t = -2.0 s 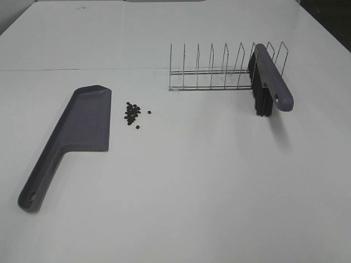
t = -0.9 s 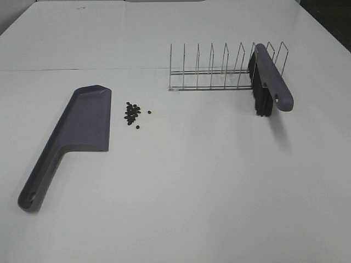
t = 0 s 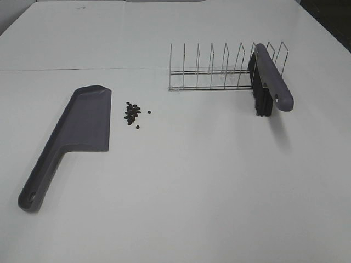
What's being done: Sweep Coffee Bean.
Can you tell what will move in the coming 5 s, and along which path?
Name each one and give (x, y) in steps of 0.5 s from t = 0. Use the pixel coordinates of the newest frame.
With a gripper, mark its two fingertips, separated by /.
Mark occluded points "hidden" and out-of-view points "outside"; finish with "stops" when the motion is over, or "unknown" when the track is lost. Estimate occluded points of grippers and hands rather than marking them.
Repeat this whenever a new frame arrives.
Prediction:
gray dustpan: (73, 136) (73, 136) (73, 136) (73, 136) (73, 136) (73, 136) (73, 136) (73, 136) (73, 136) (76, 137) (77, 129)
left gripper: outside outside outside outside outside outside outside outside (31, 165)/(65, 167) (36, 169)/(61, 171) (38, 163)/(57, 167)

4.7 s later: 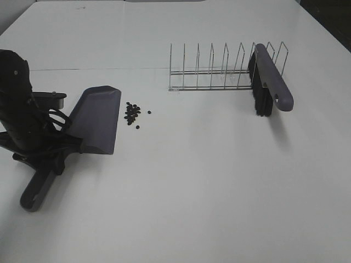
gray dustpan: (78, 138) (76, 122) (73, 107) (73, 109) (73, 111) (74, 115) (74, 119) (74, 119) (74, 119) (77, 126) (80, 136)
gray brush with black bristles: (269, 81) (269, 81) (269, 81) (269, 81) (269, 81) (269, 81) (271, 81) (277, 75) (287, 46) (269, 38) (219, 78)
left gripper: (40, 172)/(59, 175) (36, 156)/(56, 159) (33, 141)/(53, 144) (33, 142)/(53, 145) (33, 142)/(53, 145) (34, 142)/(53, 145) (35, 142)/(54, 145) (35, 142)/(54, 145) (35, 142)/(54, 145) (38, 153)/(57, 156) (42, 168)/(61, 171)
right gripper: outside outside outside outside outside (261, 52)/(290, 50) (259, 68)/(280, 67) (263, 66)/(279, 63) (265, 59)/(282, 56) outside (195, 69)/(213, 63)

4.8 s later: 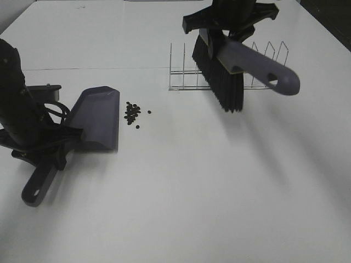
gray brush with black bristles: (237, 66) (193, 96) (149, 126) (133, 120) (177, 70) (271, 37) (295, 57) (296, 80) (296, 95) (295, 89) (294, 87)
dark coffee beans: (133, 113) (119, 119) (105, 124) (82, 135) (77, 140) stops
left gripper: (42, 167)/(61, 170) (43, 170)/(62, 173) (44, 174)/(64, 176) stops
right gripper: (212, 58)/(230, 52) (168, 85)/(186, 80) (124, 113)/(142, 108) (107, 107)/(125, 101) (149, 53)/(167, 47) (244, 21)/(263, 14) (271, 43)/(290, 36) (276, 68)/(294, 62) (278, 85)/(296, 80) (276, 80)/(294, 75) (274, 78)/(292, 73)

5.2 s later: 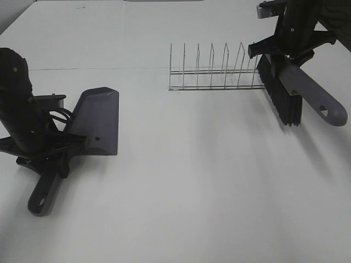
gray dustpan: (82, 139) (82, 139) (82, 139) (85, 138) (93, 135) (101, 132) (107, 132) (108, 137) stops
gray brush with black bristles: (294, 87) (287, 84) (279, 82) (274, 80) stops
dark coffee beans: (77, 140) (77, 140) (77, 140) (80, 140) (88, 138) (96, 136) (101, 138) (102, 143) stops
left gripper: (45, 175)/(64, 178) (45, 175)/(64, 178) (45, 175)/(64, 178) (48, 174)/(67, 177) (57, 171)/(76, 174) (66, 169)/(86, 171) (71, 166)/(95, 168) (71, 165)/(105, 163) outside outside outside
right gripper: (274, 77)/(291, 73) (269, 73)/(285, 69) (263, 68)/(279, 65) (259, 61)/(277, 59) (258, 52)/(282, 50) (256, 42)/(287, 40) (256, 37)/(290, 36) (256, 40)/(291, 40) (270, 44)/(307, 43) (287, 48)/(326, 46) (304, 52)/(346, 49)

